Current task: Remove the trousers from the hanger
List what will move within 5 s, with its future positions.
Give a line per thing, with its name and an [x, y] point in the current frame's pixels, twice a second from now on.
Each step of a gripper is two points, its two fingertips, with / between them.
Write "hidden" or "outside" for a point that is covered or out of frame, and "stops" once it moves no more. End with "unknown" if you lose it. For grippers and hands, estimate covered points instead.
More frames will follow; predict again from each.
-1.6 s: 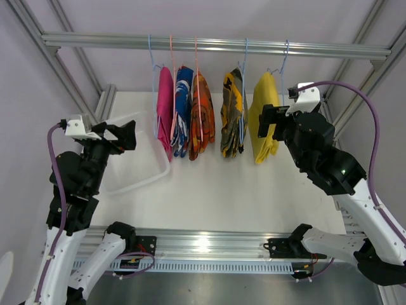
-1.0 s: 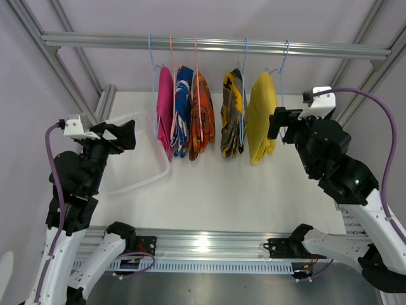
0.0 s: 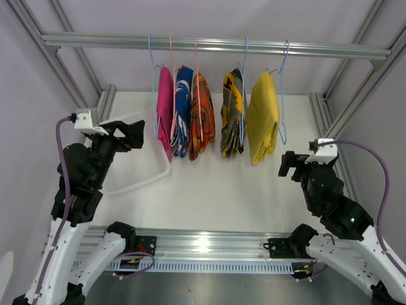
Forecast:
right gripper: [281, 175]/[294, 180] [284, 158]/[298, 163] [287, 140]/[302, 145] [287, 108]/[302, 114] [279, 92]/[292, 106] [275, 93]/[286, 102] [274, 90]/[283, 99] [273, 90]/[281, 97] [272, 91]/[278, 97] [270, 91]/[273, 95] [268, 91]/[271, 94]

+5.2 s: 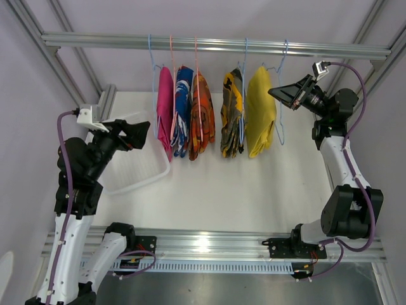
yellow trousers: [261, 112] [262, 111] [263, 110] [265, 111] [269, 120] [275, 149] [283, 164] [284, 164] [279, 163] [275, 161] [275, 160]
light blue wire hanger: [276, 92] [277, 90] [280, 88] [283, 91] [291, 101] [299, 127] [308, 145] [306, 143] [295, 141] stops
left gripper: [150, 122]/[145, 146] [150, 122]/[145, 146] [151, 123]/[146, 146] [152, 123]/[146, 147] [155, 125]/[150, 147] [155, 129]/[176, 141] [175, 138]/[193, 155] [210, 140]/[227, 164] [232, 145]/[250, 171] [242, 154]/[258, 179] [250, 161]/[266, 185]
right gripper: [268, 91]/[270, 94] [269, 88]/[271, 91] [270, 86]/[272, 89] [273, 89]/[275, 92] [281, 99]/[283, 102] [292, 122]/[294, 125] [298, 136]/[299, 139] [296, 131]/[297, 134] [285, 128]/[286, 131] stops

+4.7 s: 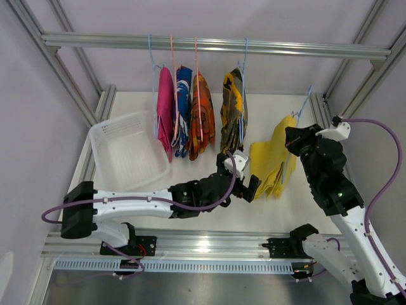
yellow trousers: [274, 159] [275, 161] [276, 162] [276, 163] [275, 163] [274, 163] [272, 163] [271, 163] [266, 163] [253, 160] [235, 148]
light blue wire hanger: [292, 141] [292, 143] [293, 146] [293, 148] [292, 148] [291, 149] [289, 151] [288, 154] [283, 158] [275, 160] [271, 169]
left gripper: [244, 157]/[260, 182] [253, 163]/[269, 187] [262, 168]/[279, 192] [268, 171]/[285, 193] [264, 163]/[282, 183] [267, 159]/[283, 177] [270, 155]/[281, 169] [269, 155]/[277, 164] [262, 154]/[267, 159] [249, 148]/[254, 153] [231, 142]/[234, 147]
right gripper: [285, 128]/[287, 131] [285, 132]/[286, 135] [285, 136]/[286, 139] [284, 139]/[285, 143] [283, 141]/[285, 144] [282, 142]/[283, 145] [279, 144]/[281, 147] [279, 148]/[281, 151] [278, 154]/[280, 158] [274, 161]/[275, 164] [269, 167]/[270, 170]

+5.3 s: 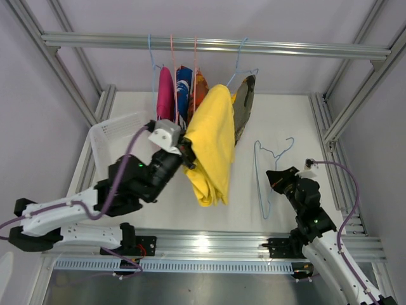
yellow trousers: [211, 144] [170, 152] [132, 156] [101, 151] [79, 154] [87, 162] [95, 163] [108, 152] [120, 160] [117, 164] [116, 164]
light blue wire hanger: [269, 173] [268, 174] [267, 175] [265, 175] [264, 175] [263, 175] [261, 175] [260, 175] stops
left gripper: [204, 139]/[207, 144] [160, 147]/[162, 152] [118, 151]/[119, 156] [81, 149]/[82, 154] [60, 154]/[61, 159] [71, 159]/[72, 164] [82, 157]/[85, 161] [101, 144]/[104, 148] [114, 150]/[118, 152] [110, 155]/[114, 157] [110, 156]/[114, 159]
right gripper: [266, 172]/[267, 174] [265, 172]/[267, 175] [265, 173]/[266, 176] [264, 174]/[265, 176] [262, 174]/[264, 177] [262, 174]/[263, 177] [260, 175]/[261, 177] [259, 175]/[260, 178] stops

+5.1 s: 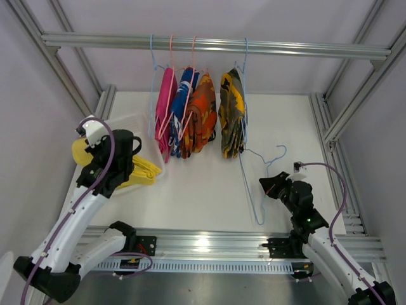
yellow trousers: [116, 164] [121, 163] [121, 163] [125, 160] [127, 158] [129, 155] [131, 154] [134, 155] [138, 156] stops
light blue wire hanger: [259, 178] [259, 178] [259, 178] [258, 179] [258, 179] [258, 179] [258, 179] [258, 179] [258, 178] [266, 168] [286, 142]
left gripper: [112, 156]/[115, 158] [117, 153]/[120, 155] [112, 146]/[126, 153] [100, 135]/[131, 127] [93, 128]/[129, 112] [87, 123]/[123, 101] [101, 129]/[131, 124] [120, 139]/[136, 162] [119, 134]/[138, 158] [125, 101]/[149, 124] [135, 114]/[154, 138]
right gripper: [259, 179]/[260, 181] [259, 179]/[261, 182] [259, 179]/[261, 182] [259, 180]/[260, 183] [258, 180]/[260, 183] [258, 180]/[259, 183] [258, 180]/[259, 182] [258, 180]/[259, 182] [259, 179]/[260, 182] [264, 170]/[266, 172] [282, 145]/[284, 147]

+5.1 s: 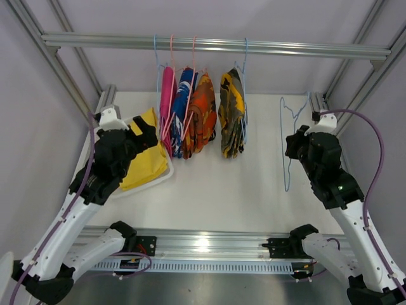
light blue wire hanger: [291, 135] [289, 113] [293, 95] [298, 82] [300, 77] [297, 78] [297, 87] stops
left gripper: [138, 117]/[156, 142] [131, 116]/[151, 141] [129, 116]/[150, 141] [129, 116]/[151, 140] [130, 115]/[151, 140] [131, 115]/[152, 140] stops
right gripper: [287, 138]/[289, 140] [286, 116]/[289, 118] [289, 97]/[291, 99] [293, 86]/[295, 88] [293, 87]/[295, 89] [290, 88]/[294, 92] [288, 89]/[296, 98] [289, 91]/[299, 103] [288, 93]/[298, 110] [255, 91]/[269, 106] [241, 94]/[256, 107]

